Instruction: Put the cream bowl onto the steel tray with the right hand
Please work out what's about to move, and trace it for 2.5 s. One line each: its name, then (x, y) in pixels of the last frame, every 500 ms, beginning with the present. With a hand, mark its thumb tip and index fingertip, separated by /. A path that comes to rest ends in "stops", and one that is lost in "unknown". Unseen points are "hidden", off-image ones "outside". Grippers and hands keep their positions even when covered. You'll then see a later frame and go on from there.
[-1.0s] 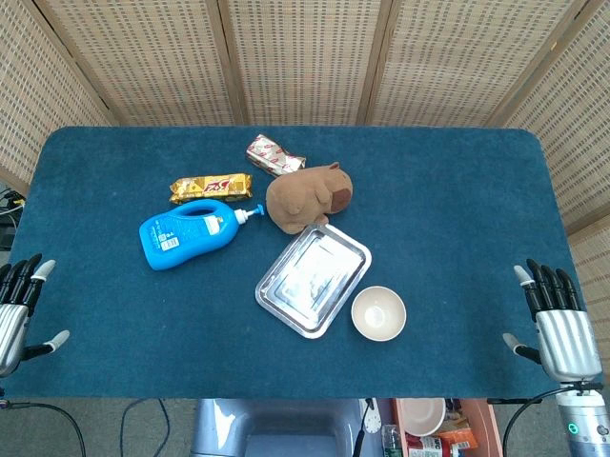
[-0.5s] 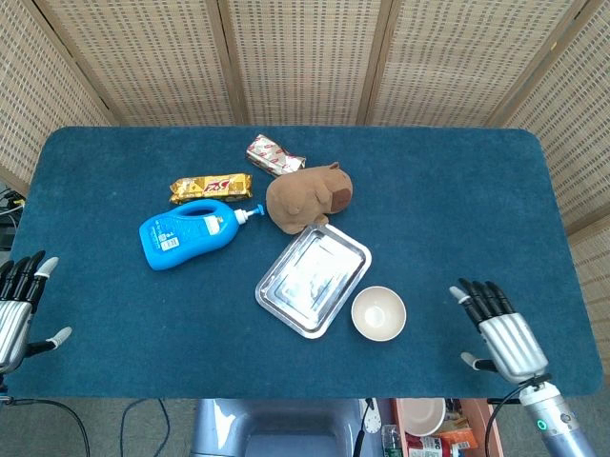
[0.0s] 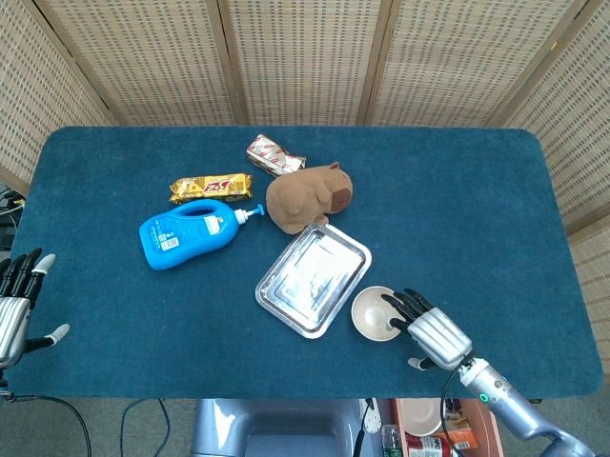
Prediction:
cream bowl: (378, 313) (378, 314) (346, 294) (308, 280) (319, 266) (317, 268)
left robot hand: (67, 327)/(52, 256) (65, 326)/(51, 254) (62, 322)/(46, 250) stops
right robot hand: (411, 362)/(392, 322) (390, 342)/(381, 322) (359, 320)/(349, 301) (322, 304)/(311, 287) (327, 290)/(306, 264) (378, 297)/(355, 250)

